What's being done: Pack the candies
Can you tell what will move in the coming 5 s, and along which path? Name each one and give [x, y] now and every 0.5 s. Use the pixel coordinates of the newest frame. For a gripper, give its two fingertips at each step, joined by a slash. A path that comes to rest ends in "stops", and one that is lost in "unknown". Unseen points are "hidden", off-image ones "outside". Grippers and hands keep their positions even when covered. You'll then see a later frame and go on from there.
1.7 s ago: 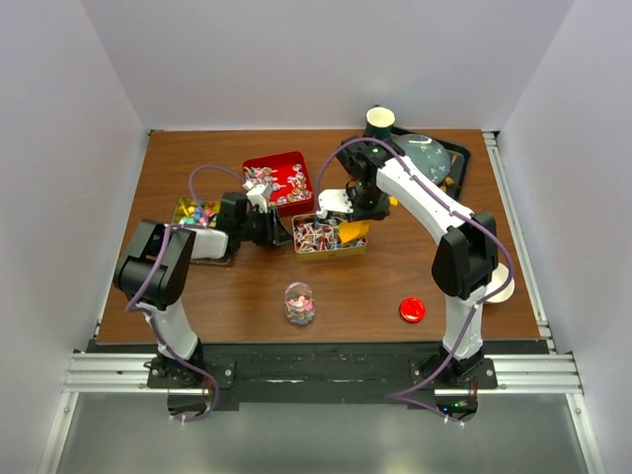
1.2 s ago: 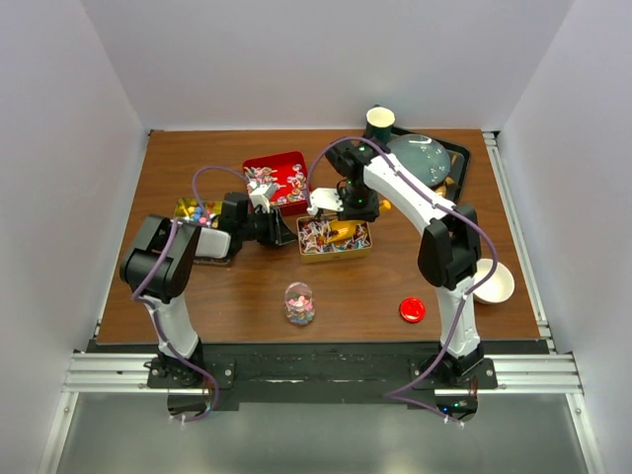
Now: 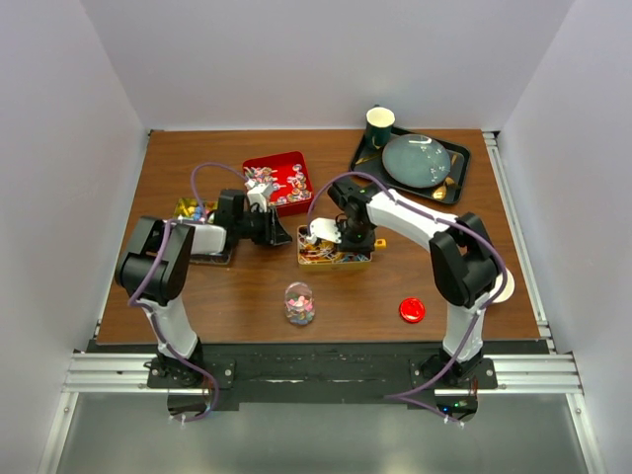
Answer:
yellow plastic scoop: [346, 248] [343, 250] [341, 251] [339, 251] [340, 244] [340, 236] [338, 250] [338, 276] [341, 277] [336, 275] [331, 276]
robot's left gripper: [285, 238]/[290, 238] [282, 236]/[288, 238] [275, 235]/[280, 237] [266, 222]/[271, 225] [262, 223]/[269, 227] [247, 218]/[260, 224] [227, 230]/[250, 238] [219, 232]/[243, 237] stops
robot's right gripper: [362, 253]/[361, 246] [360, 257]/[359, 250] [360, 259]/[360, 252] [362, 260]/[362, 253] [366, 254]/[368, 247] [371, 237]/[372, 229] [372, 263]/[370, 254] [374, 274]/[371, 265] [374, 270]/[370, 261] [367, 263]/[364, 254] [364, 261]/[360, 252]

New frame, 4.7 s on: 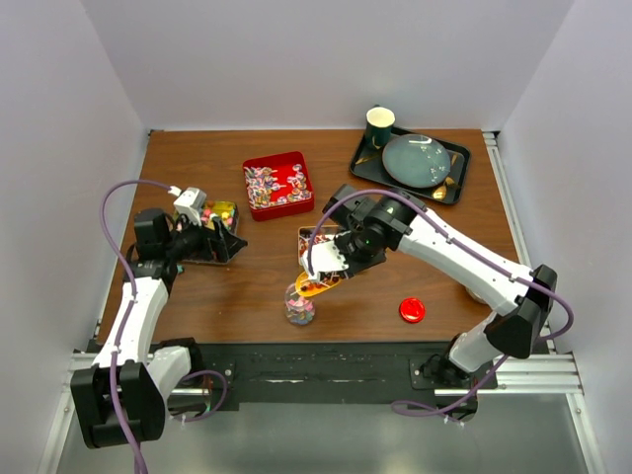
yellow plastic scoop: [333, 275] [330, 277] [330, 274] [331, 271] [328, 267] [324, 267] [305, 254] [306, 235] [343, 221] [368, 216] [374, 224]
robot's left gripper: [222, 235]/[245, 241] [220, 231]/[244, 238] [220, 231]/[244, 239] [220, 231]/[244, 238] [223, 229]/[245, 237] [252, 233]/[264, 245] [266, 238]/[276, 248] [272, 230]/[282, 239] [257, 251]/[277, 258] [272, 269]/[292, 281] [285, 264]/[303, 279]
robot's right gripper: [365, 261]/[360, 253] [364, 260]/[360, 252] [364, 255]/[359, 247] [363, 252]/[358, 245] [361, 246]/[356, 238] [357, 251]/[353, 242] [335, 246]/[333, 237] [328, 234]/[327, 224] [372, 211]/[371, 203] [383, 211]/[381, 203] [392, 218]/[390, 211]

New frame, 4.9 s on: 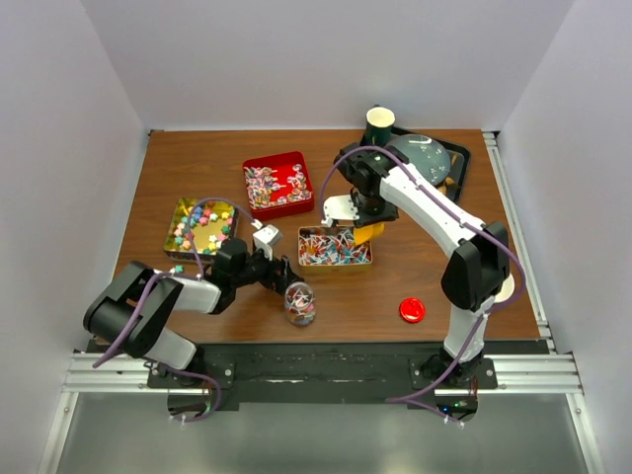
yellow plastic scoop: [374, 223] [368, 233] [359, 242] [348, 248] [341, 255] [339, 258] [340, 260] [343, 262] [341, 264] [339, 261] [340, 255]
gold tin of lollipops: [335, 249] [335, 249] [335, 249] [335, 249] [330, 254] [328, 256] [328, 257] [329, 258] [331, 260] stops
robot's left gripper: [284, 264]/[303, 279] [290, 263]/[307, 279] [291, 262]/[309, 278] [291, 261]/[309, 277] [289, 260]/[307, 275] [277, 261]/[296, 274] [267, 248]/[285, 263] [248, 238]/[269, 252] [236, 228]/[259, 240] [219, 208]/[244, 218] [207, 203]/[233, 215]
robot's right gripper: [392, 218]/[390, 210] [388, 224]/[385, 217] [385, 229]/[382, 222] [372, 240]/[368, 233] [361, 257]/[359, 250] [358, 262]/[356, 255] [358, 263]/[357, 256] [362, 267]/[362, 260] [361, 273]/[361, 266] [364, 272]/[366, 265] [368, 269]/[369, 261]

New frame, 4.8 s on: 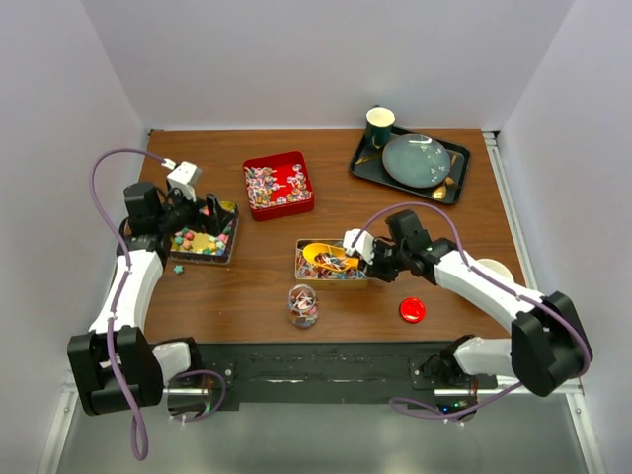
yellow plastic scoop: [341, 260] [340, 245] [344, 264] [340, 271] [335, 274] [332, 275] [331, 273] [330, 271] [330, 270] [351, 252] [386, 223]
robot's left gripper: [207, 203]/[233, 214] [208, 215]/[235, 226] [210, 221]/[236, 230] [208, 226]/[235, 234] [208, 226]/[235, 234] [209, 227]/[236, 235] [208, 223]/[235, 231] [208, 222]/[235, 230] [208, 222]/[235, 230] [215, 223]/[241, 236] [236, 240]/[256, 256]
robot's right gripper: [367, 273]/[368, 266] [373, 252]/[372, 243] [382, 257]/[379, 249] [375, 255]/[371, 247] [370, 255]/[365, 247] [364, 254]/[359, 246] [366, 250]/[361, 243] [365, 247]/[360, 240] [364, 244]/[358, 237] [397, 231]/[396, 222] [403, 240]/[407, 235]

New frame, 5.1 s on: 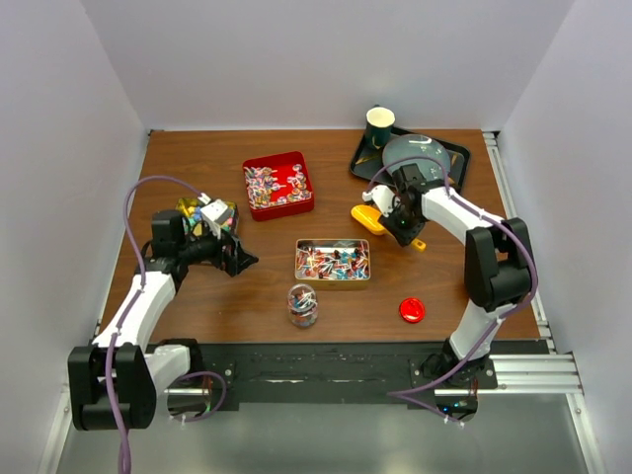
clear glass jar: [302, 305] [302, 305] [302, 305] [302, 305] [302, 305] [302, 305] [302, 305] [302, 305] [303, 306] [313, 308] [325, 303]
red jar lid: [412, 310] [412, 310] [412, 310] [412, 310] [411, 310] [409, 307] [409, 298] [407, 268] [404, 231] [401, 235] [392, 244]
robot's left gripper: [237, 240]/[257, 258] [247, 238]/[264, 258] [246, 227]/[264, 245] [246, 215]/[265, 232] [245, 217]/[263, 234] [244, 217]/[263, 234] [247, 233]/[259, 255] [277, 272]/[271, 302] [303, 290]/[293, 320] [335, 291]/[329, 321] [349, 273]/[350, 306]
robot's right gripper: [403, 243]/[407, 238] [398, 243]/[410, 229] [408, 265]/[412, 233] [418, 312]/[402, 281] [419, 322]/[400, 293] [417, 320]/[401, 294] [413, 314]/[402, 295] [405, 272]/[403, 250] [403, 241]/[407, 219] [403, 245]/[409, 221] [400, 255]/[406, 232]

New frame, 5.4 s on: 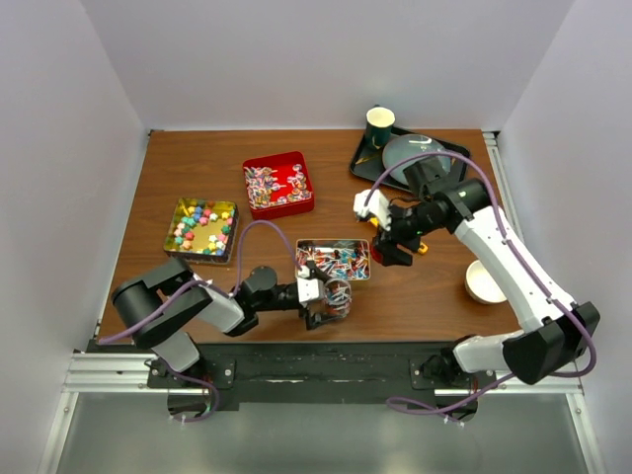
red jar lid: [383, 252] [363, 270] [355, 287] [341, 299] [340, 299] [339, 298] [342, 295] stops
robot's left gripper: [338, 281]/[342, 315] [326, 297]/[331, 329] [338, 298]/[343, 328] [338, 297]/[343, 326] stops
robot's right gripper: [383, 262]/[384, 238] [365, 280]/[361, 256] [363, 299]/[355, 275] [350, 310]/[340, 288] [345, 311]/[336, 288] [345, 308]/[337, 285] [348, 304]/[342, 280] [348, 303]/[342, 279] [345, 304]/[339, 281] [343, 308]/[336, 280] [348, 307]/[341, 270]

